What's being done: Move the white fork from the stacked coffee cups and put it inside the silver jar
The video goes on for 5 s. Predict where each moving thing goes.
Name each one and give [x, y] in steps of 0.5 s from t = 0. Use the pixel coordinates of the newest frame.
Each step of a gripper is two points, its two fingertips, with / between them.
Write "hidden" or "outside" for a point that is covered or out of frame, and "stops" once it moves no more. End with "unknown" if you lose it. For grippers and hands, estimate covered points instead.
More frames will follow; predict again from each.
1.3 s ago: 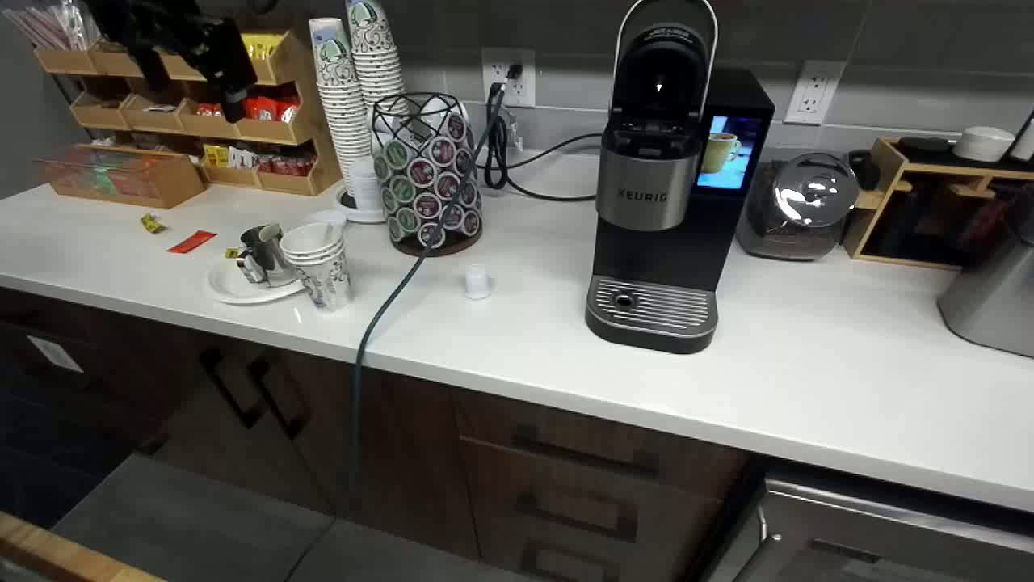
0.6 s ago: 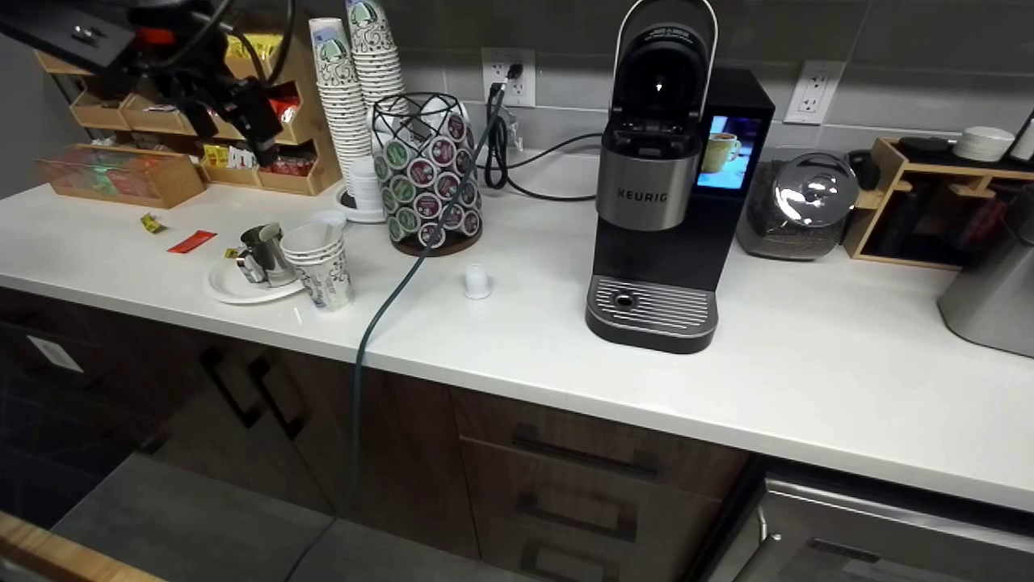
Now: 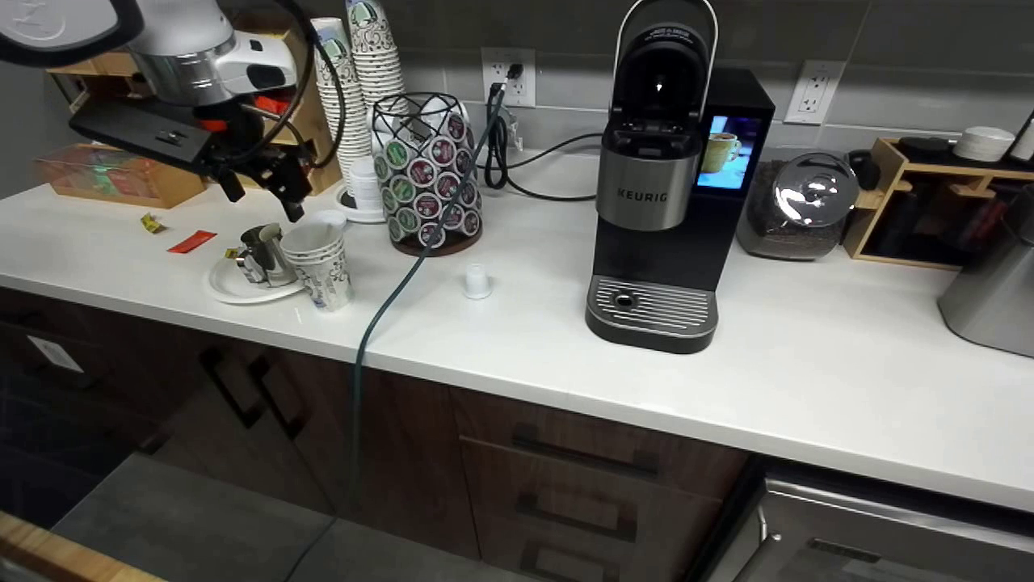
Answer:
white plastic fork: [333, 254] [333, 254] [333, 254] [333, 254] [331, 262] [324, 248] [281, 202] [221, 173] [223, 197] [243, 215] [260, 231]
gripper: [296, 218]/[240, 201] [295, 224]/[237, 206] [327, 229]/[266, 207] [343, 245]/[303, 230] [339, 242]/[332, 239] [316, 229]/[314, 228] [278, 177]/[275, 176] [213, 138]/[210, 137] [216, 169]/[213, 169] [245, 194]/[236, 193] [249, 171]/[199, 157]

